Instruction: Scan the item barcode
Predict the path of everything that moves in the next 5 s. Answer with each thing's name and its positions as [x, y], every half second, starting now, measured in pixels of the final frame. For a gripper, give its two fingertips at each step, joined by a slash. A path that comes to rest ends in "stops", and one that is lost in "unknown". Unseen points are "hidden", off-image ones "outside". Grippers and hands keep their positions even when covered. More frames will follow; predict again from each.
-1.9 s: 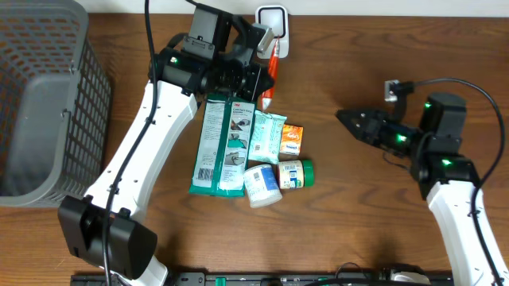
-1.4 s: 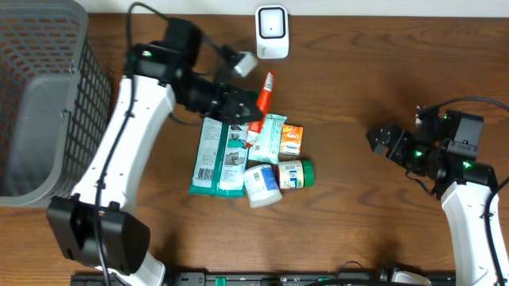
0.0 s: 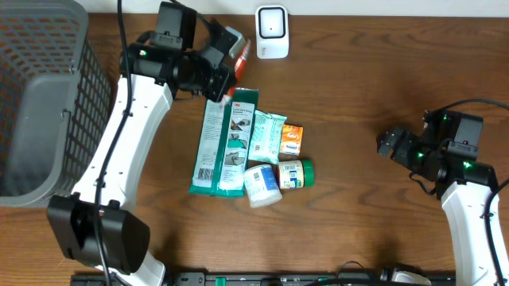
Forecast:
red Nescafe stick sachet: [238, 70] [247, 55] [257, 39] [265, 27] [265, 28] [262, 28] [258, 27] [271, 37] [288, 52] [324, 81] [383, 136]
robot's left gripper: [232, 76]/[233, 77] [233, 36]/[234, 37] [241, 38]/[241, 39] [244, 31]/[245, 32] [246, 34]/[246, 35] [244, 36]/[245, 37] [240, 35]/[240, 35] [241, 39]/[242, 40] [269, 44]/[270, 45] [322, 92]/[323, 93] [391, 132]/[393, 133]
robot's right gripper: [379, 137]/[411, 155] [380, 137]/[411, 155] [380, 137]/[411, 155] [380, 137]/[411, 155] [380, 137]/[411, 155] [380, 137]/[411, 155] [380, 137]/[411, 155] [380, 137]/[411, 155] [380, 137]/[411, 155] [378, 146]/[410, 164] [420, 135]/[456, 157]

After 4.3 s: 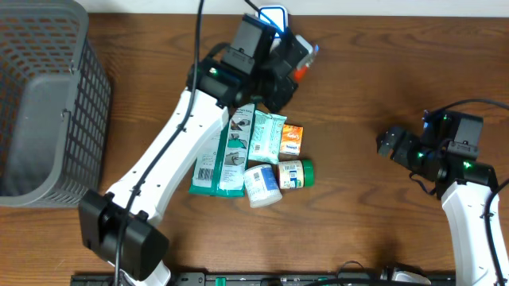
red Nescafe stick sachet: [301, 71] [359, 106] [407, 166] [410, 168] [413, 170] [414, 171] [414, 171] [414, 171] hidden hidden hidden
robot's left gripper: [297, 85]/[298, 86] [367, 104]/[368, 105] [404, 152]/[420, 159] [372, 125]/[375, 126] [264, 101]/[267, 101] [184, 101]/[196, 100] [193, 97]/[205, 95] stops
robot's right gripper: [378, 138]/[410, 156] [416, 136]/[451, 160] [419, 136]/[455, 158] [425, 156]/[430, 159] [373, 164]/[394, 173] [325, 148]/[359, 150] [311, 130]/[324, 130] [292, 139]/[305, 140] [290, 141]/[297, 141] [310, 135]/[324, 137] [306, 128]/[319, 129]

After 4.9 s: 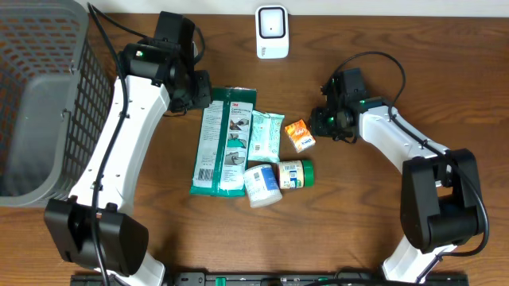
robot's right gripper: [308, 126]/[321, 128] [300, 138]/[310, 138] [300, 133]/[312, 132] [301, 134]/[310, 133] [304, 134]/[304, 134] [308, 141]/[313, 141] [303, 136]/[310, 136] [300, 134]/[308, 135] [298, 136]/[306, 137] [294, 136]/[299, 137] [301, 134]/[301, 134]

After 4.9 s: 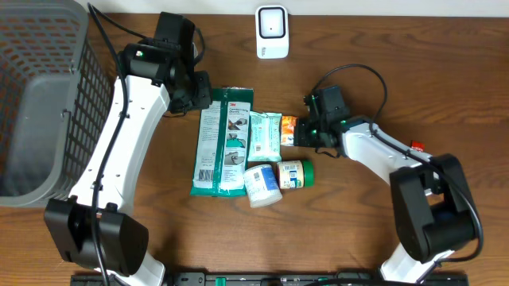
small orange tissue pack: [291, 131] [302, 131] [309, 134] [304, 145] [298, 149] [298, 148] [304, 133] [320, 95] hidden hidden hidden
robot's left gripper: [191, 99]/[203, 98] [186, 90]/[199, 88] [132, 79]/[156, 70] [111, 83]/[141, 72] [104, 86]/[138, 75] stops
robot's right gripper: [297, 135]/[297, 135] [320, 120]/[320, 120] [319, 137]/[319, 137] [311, 149]/[311, 149] [308, 151]/[308, 151] [308, 151]/[308, 151] [315, 141]/[315, 141] [328, 94]/[328, 94] [314, 36]/[314, 36] [278, 0]/[278, 0] [268, 26]/[268, 26]

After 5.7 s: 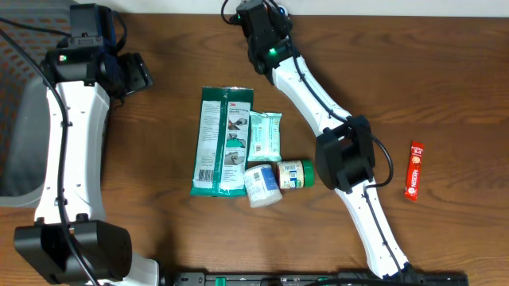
small orange tissue pack: hidden hidden hidden hidden [338, 52] [382, 117] [393, 136] [404, 155] [406, 159] hidden hidden
robot's right gripper: [280, 21]/[280, 21] [276, 22]/[276, 22] [275, 22]/[275, 22] [284, 30]/[284, 30] [361, 65]/[361, 65] [395, 127]/[395, 127] [412, 157]/[412, 157] [395, 155]/[426, 163] [380, 154]/[380, 154] [402, 184]/[402, 184] [404, 181]/[404, 181]

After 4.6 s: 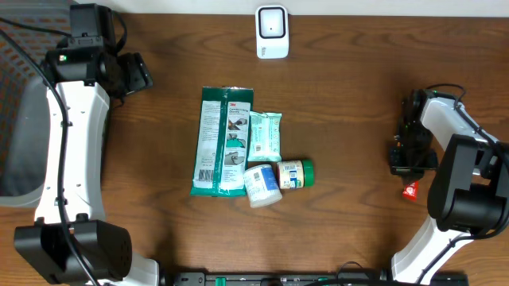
small orange tissue pack: hidden hidden [395, 156] hidden hidden [407, 155] stops
mint green wipes packet: [265, 137] [265, 137] [265, 137] [265, 137] [265, 137] [265, 137] [265, 137] [265, 137] [265, 137] [268, 137] [281, 137]
robot's right gripper: [408, 184]/[408, 184] [400, 180]/[400, 180] [380, 155]/[380, 155] [382, 152]/[382, 152] [407, 172]/[407, 172] [359, 149]/[363, 150] [304, 128]/[316, 130] [262, 123]/[286, 119] [261, 118]/[283, 118] [262, 130]/[271, 130] [302, 122]/[302, 122]

